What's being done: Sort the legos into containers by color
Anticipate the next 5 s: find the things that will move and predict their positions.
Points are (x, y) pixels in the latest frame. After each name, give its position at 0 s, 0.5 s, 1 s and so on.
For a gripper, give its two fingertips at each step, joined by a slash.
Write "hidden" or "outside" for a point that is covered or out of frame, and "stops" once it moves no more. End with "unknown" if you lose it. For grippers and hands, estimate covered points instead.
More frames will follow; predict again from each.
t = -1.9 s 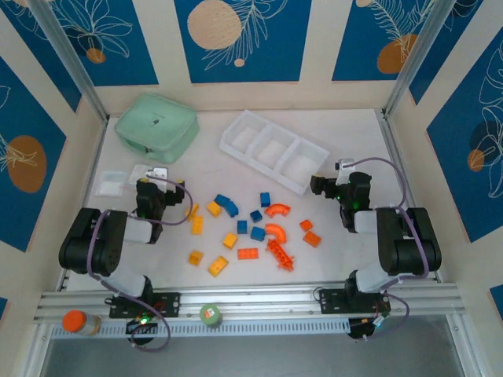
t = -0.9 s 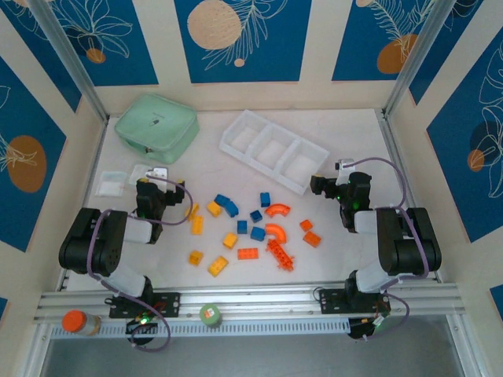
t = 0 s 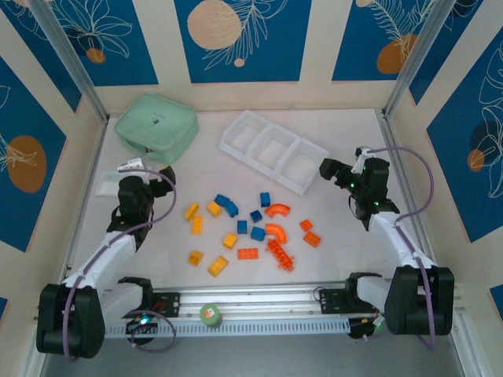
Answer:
yellow curved lego brick: (192, 211) (192, 211) (192, 211) hidden (192, 211) (194, 202) (208, 178) hidden hidden hidden (243, 141)
robot's left gripper: (137, 175)/(164, 168) (153, 197)/(177, 187) (175, 210)/(200, 206) (181, 211)/(198, 211) (188, 211)/(196, 211) (190, 203)/(195, 203) (201, 176)/(206, 176) (227, 151)/(232, 150) (240, 135)/(244, 134) (240, 133)/(250, 131) (229, 142)/(241, 140)
robot's right gripper: (327, 163)/(350, 171) (306, 183)/(328, 191) (268, 211)/(292, 210) (255, 222)/(279, 216) (255, 220)/(279, 215) (254, 218)/(278, 213) (260, 207)/(283, 205) (263, 188)/(286, 187) (262, 173)/(285, 172) (260, 169)/(282, 169) (257, 178)/(280, 176)

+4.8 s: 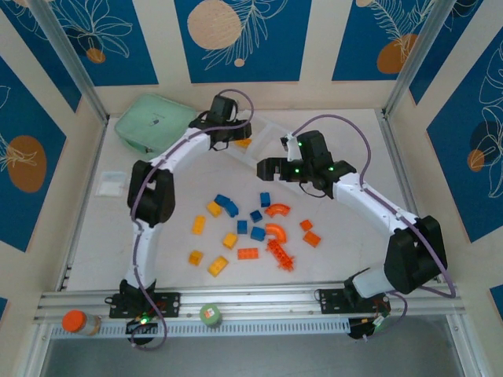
yellow square lego brick: (214, 208) (214, 208) (214, 208) (214, 208) hidden hidden hidden hidden hidden (248, 137) (248, 137)
robot's left gripper: (236, 132)/(247, 131) (216, 175)/(231, 174) (205, 202)/(224, 199) (201, 209)/(220, 206) (200, 213)/(214, 210) (204, 211)/(212, 210) (212, 184)/(220, 184) (231, 144)/(239, 144) (236, 135)/(245, 134) (231, 139)/(243, 138) (206, 183)/(221, 183)
robot's right gripper: (259, 170)/(282, 169) (253, 200)/(275, 195) (248, 219)/(270, 213) (250, 219)/(272, 213) (250, 218)/(272, 212) (251, 217)/(274, 212) (262, 198)/(285, 196) (271, 178)/(294, 179) (272, 172)/(294, 174) (270, 174)/(292, 175) (261, 205)/(283, 204)

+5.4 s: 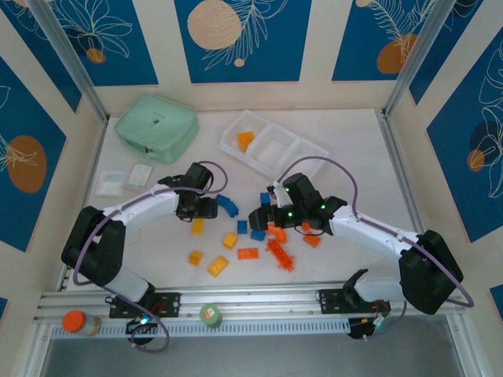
yellow long lego brick: (198, 225) (198, 225) (198, 225) (198, 225) hidden hidden (240, 139) stops
robot's left gripper: (195, 213)/(212, 213) (190, 224)/(207, 225) (196, 225)/(206, 226) (194, 220)/(203, 220) (218, 164)/(226, 164) (233, 134)/(241, 133) (233, 133)/(246, 133) (210, 170)/(225, 169) (191, 225)/(208, 224) (184, 251)/(203, 250) (190, 258)/(203, 258)
robot's right gripper: (251, 222)/(272, 219) (249, 223)/(270, 220) (249, 222)/(271, 219) (253, 216)/(275, 214) (264, 187)/(285, 189) (268, 180)/(289, 183) (266, 179)/(288, 181) (258, 200)/(279, 199) (249, 234)/(270, 229) (248, 240)/(269, 234) (248, 239)/(269, 234)

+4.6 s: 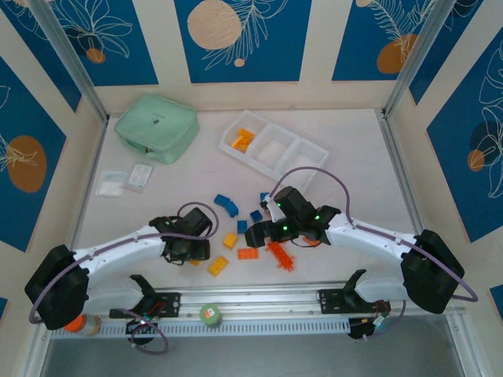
yellow square lego brick: (196, 258) hidden hidden hidden hidden hidden (248, 130) stops
robot's left gripper: (185, 254)/(203, 253) (190, 258)/(202, 258) (190, 257)/(199, 257) (208, 208)/(217, 208) (225, 149)/(233, 149) (238, 128)/(250, 127) (228, 137)/(242, 136) (213, 195)/(228, 195) (204, 245)/(222, 247) (215, 240)/(234, 244) (220, 241)/(231, 244)
robot's right gripper: (248, 239)/(269, 234) (248, 239)/(269, 234) (248, 233)/(269, 229) (261, 210)/(283, 211) (274, 187)/(296, 190) (274, 177)/(295, 180) (269, 182)/(289, 185) (260, 214)/(280, 212) (256, 244)/(276, 239) (257, 240)/(279, 236) (258, 238)/(280, 234)

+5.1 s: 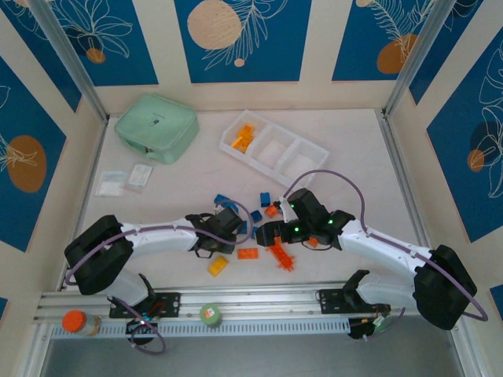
robot's left gripper: (220, 241)/(229, 243) (223, 232)/(231, 234) (228, 184)/(236, 184) (232, 143)/(240, 142) (236, 132)/(247, 131) (227, 142)/(240, 140) (204, 198)/(219, 197) (195, 246)/(213, 247) (202, 262)/(223, 265) (204, 264)/(222, 268) (205, 263)/(215, 265)
robot's right gripper: (259, 237)/(280, 234) (261, 232)/(282, 230) (269, 204)/(290, 206) (272, 191)/(294, 194) (270, 179)/(292, 181) (266, 183)/(288, 184) (259, 214)/(279, 212) (253, 242)/(273, 237) (254, 238)/(275, 233) (257, 237)/(279, 233) (258, 236)/(279, 232)

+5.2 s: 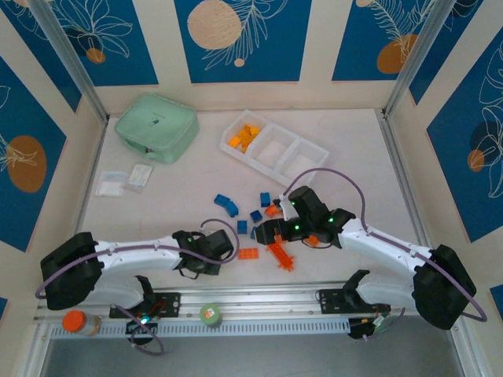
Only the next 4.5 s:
robot's left gripper: (206, 263)/(214, 265) (207, 255)/(215, 256) (214, 202)/(222, 202) (231, 142)/(238, 142) (237, 132)/(248, 132) (228, 135)/(244, 135) (206, 182)/(229, 181) (196, 222)/(222, 222) (186, 233)/(212, 230) (184, 233)/(210, 230)
robot's right gripper: (258, 236)/(279, 232) (260, 231)/(281, 229) (265, 209)/(286, 209) (273, 185)/(294, 188) (274, 183)/(295, 186) (271, 189)/(292, 191) (266, 210)/(289, 207) (256, 230)/(281, 223) (250, 238)/(272, 231) (250, 235)/(267, 229)

